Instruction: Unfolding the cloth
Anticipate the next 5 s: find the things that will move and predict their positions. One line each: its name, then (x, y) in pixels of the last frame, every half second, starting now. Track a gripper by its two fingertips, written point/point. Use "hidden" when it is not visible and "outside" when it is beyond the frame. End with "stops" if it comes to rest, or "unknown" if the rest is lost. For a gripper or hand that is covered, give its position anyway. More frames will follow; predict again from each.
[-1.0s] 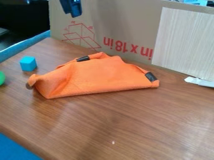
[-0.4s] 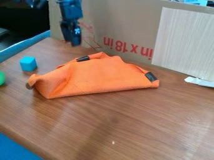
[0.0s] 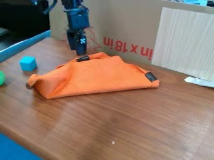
orange cloth: (94, 76) (94, 77) (94, 77) (93, 77) (93, 77) (93, 75) (91, 75) (88, 80) (87, 83) (94, 92) (94, 98)
black robot gripper: (82, 54)/(74, 50) (84, 57)/(76, 53) (86, 60)/(79, 57) (86, 62)/(80, 59) (84, 62)/(81, 60) (83, 59)/(80, 58) (82, 58)/(80, 56) (85, 71)/(83, 69) (84, 89)/(82, 86) (79, 113)/(78, 108) (80, 128)/(78, 123)

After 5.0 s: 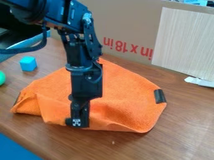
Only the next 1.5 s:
orange cloth: (94, 98) (92, 100) (90, 102) (89, 104)
black robot gripper: (80, 128)/(78, 123) (82, 136)/(80, 129) (84, 145)/(83, 135) (86, 153)/(85, 141)

